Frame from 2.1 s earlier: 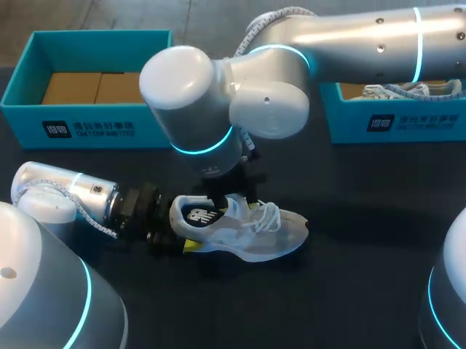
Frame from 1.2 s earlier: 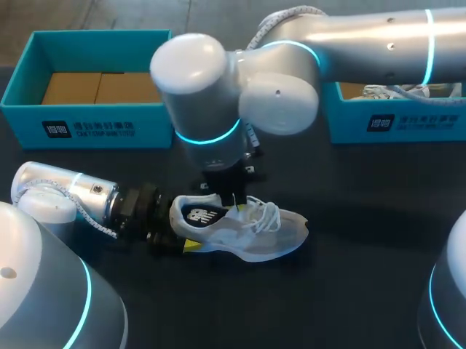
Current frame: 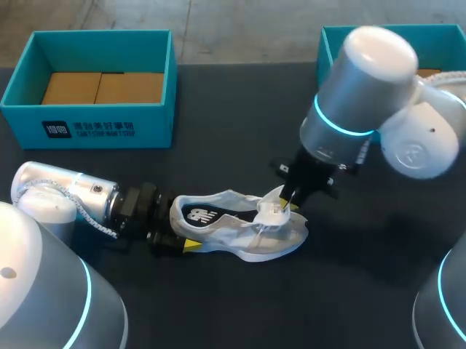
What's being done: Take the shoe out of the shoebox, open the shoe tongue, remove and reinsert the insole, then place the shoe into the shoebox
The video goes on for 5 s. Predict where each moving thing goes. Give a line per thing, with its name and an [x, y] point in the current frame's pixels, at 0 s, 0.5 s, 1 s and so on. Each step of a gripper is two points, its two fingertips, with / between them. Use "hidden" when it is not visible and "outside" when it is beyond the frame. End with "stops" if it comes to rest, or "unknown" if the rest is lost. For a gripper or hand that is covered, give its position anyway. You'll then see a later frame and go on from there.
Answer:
robot's right gripper: [285, 207]/[286, 207] [282, 209]/[290, 214] [263, 194]/[296, 210] [247, 186]/[266, 192] [228, 188]/[228, 188] [216, 187]/[216, 187] [215, 190]/[215, 190] [206, 200]/[206, 200] [206, 201]/[206, 201] [216, 209]/[216, 209] [222, 212]/[222, 212]

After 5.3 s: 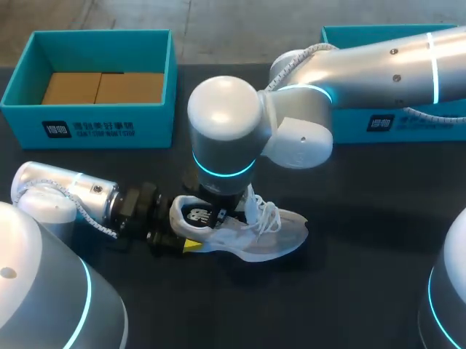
robot's right gripper: [226, 216]/[226, 216] [233, 214]/[233, 214] [237, 210]/[237, 210] [235, 214]/[239, 207] [234, 222]/[239, 212] [232, 227]/[238, 214] [231, 230]/[237, 218] [230, 227]/[231, 225] [228, 233]/[229, 232] [227, 228]/[227, 227] [232, 222]/[233, 221]

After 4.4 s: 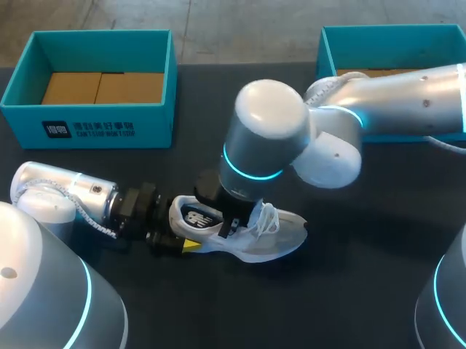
black insole with white logo: [237, 225] [237, 223] [237, 221] [235, 218] [231, 214] [222, 213] stops
robot's right gripper: [226, 230]/[227, 229] [231, 223]/[231, 222] [236, 219]/[237, 218] [238, 215]/[238, 214] [228, 209]/[228, 207] [220, 214]/[221, 197] [215, 207]/[216, 189] [212, 198]/[211, 182] [206, 193]/[205, 177] [204, 197]/[203, 174] [204, 185]/[202, 174]

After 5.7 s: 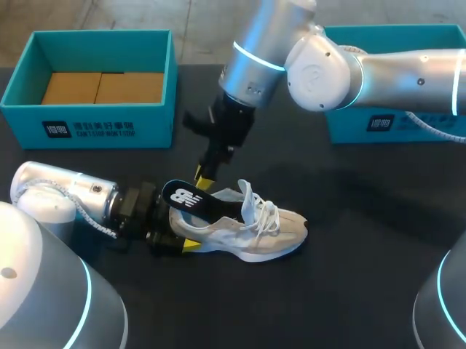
robot's right gripper: [200, 188]/[199, 182] [200, 178]/[200, 178] [206, 159]/[206, 159] [206, 165]/[203, 153] [202, 177]/[199, 166] [200, 186]/[196, 176] [195, 193]/[191, 184] [193, 198]/[190, 193] [190, 201]/[188, 197] [191, 205]/[190, 203] [186, 198]/[185, 197]

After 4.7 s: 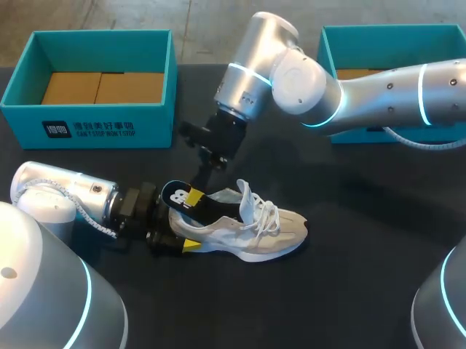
black insole with white logo: [221, 213] [213, 206] [209, 187] [205, 168] [202, 150] [206, 132] [211, 115] [222, 112] [236, 113] [259, 103] [283, 91]
robot's right gripper: [189, 204]/[189, 204] [184, 192]/[184, 191] [183, 168]/[183, 167] [179, 149]/[178, 148] [177, 125]/[177, 123] [181, 122]/[181, 121] [183, 86]/[183, 85] [211, 82]/[211, 81] [223, 87]/[224, 86] [240, 67]/[241, 66] [270, 52]/[271, 51]

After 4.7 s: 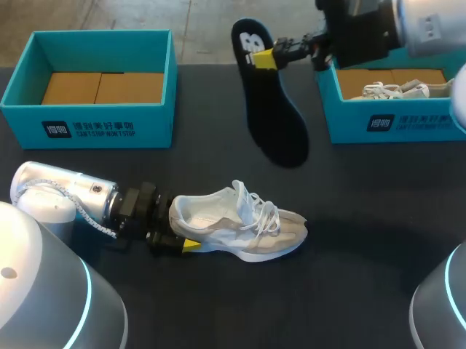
black insole with white logo: [272, 97] [291, 87] [288, 86] [292, 88] [310, 90] [319, 97] [325, 106] [327, 112] [326, 118] [323, 121] [316, 114]
robot's right gripper: [255, 61]/[255, 60] [276, 50]/[277, 49] [276, 46]/[277, 45] [281, 51]/[281, 50] [295, 51]/[295, 50] [312, 45]/[312, 44] [318, 63]/[318, 62] [324, 72]/[324, 72] [321, 80]/[321, 79] [319, 66]/[319, 66] [309, 53]/[309, 53]

